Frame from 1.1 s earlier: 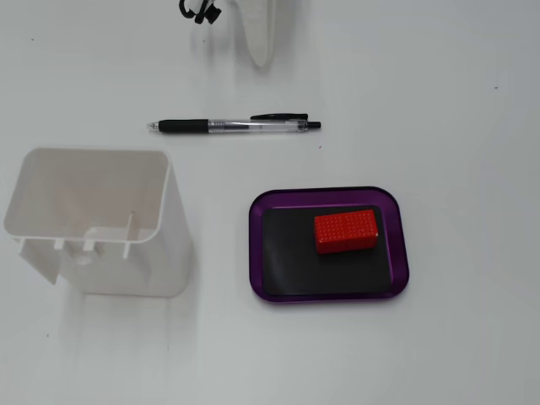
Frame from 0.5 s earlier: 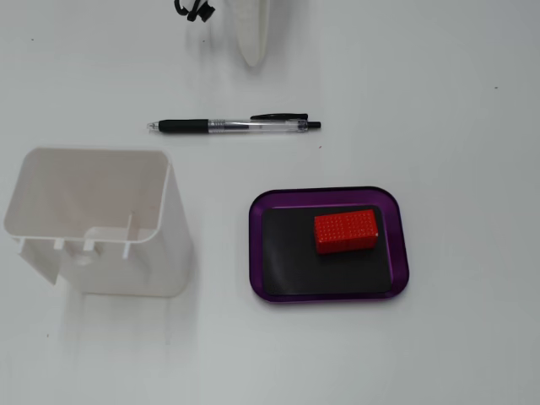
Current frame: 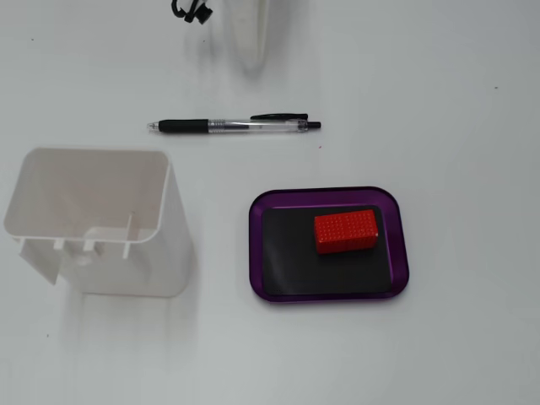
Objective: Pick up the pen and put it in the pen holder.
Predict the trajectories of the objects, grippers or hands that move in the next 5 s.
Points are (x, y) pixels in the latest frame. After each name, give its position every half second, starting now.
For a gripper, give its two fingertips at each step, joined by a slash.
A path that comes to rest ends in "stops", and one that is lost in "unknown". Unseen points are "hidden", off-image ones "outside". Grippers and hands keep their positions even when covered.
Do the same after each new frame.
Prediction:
black and clear pen: (234, 126) (234, 126) (234, 126) (233, 122) (233, 113) (240, 115) (246, 104) (242, 93) (209, 15) (192, 62) (180, 138)
white robot gripper: (251, 68)/(256, 65) (252, 22)/(256, 17) (280, 117)/(279, 86) (257, 141)/(255, 105) (240, 120)/(240, 105) (252, 117)/(251, 105) (254, 116)/(253, 101) (255, 119)/(254, 104) outside outside (154, 147)/(183, 138)

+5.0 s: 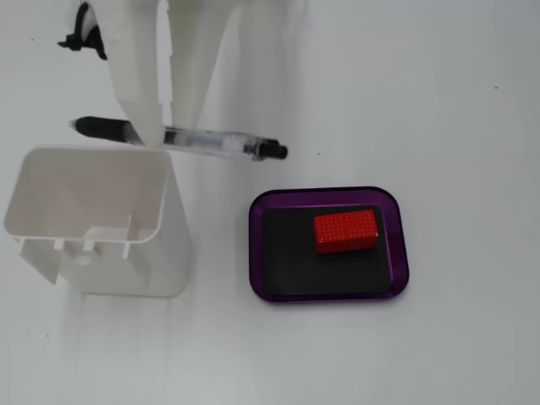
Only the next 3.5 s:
black and clear pen: (180, 138) (152, 199) (133, 228) stops
white robot gripper: (154, 147)/(183, 138) (127, 199)/(159, 188) (97, 197)/(141, 183) outside (208, 30)/(223, 27) (222, 61)/(232, 57) (227, 69)/(235, 64) (228, 69)/(235, 64)

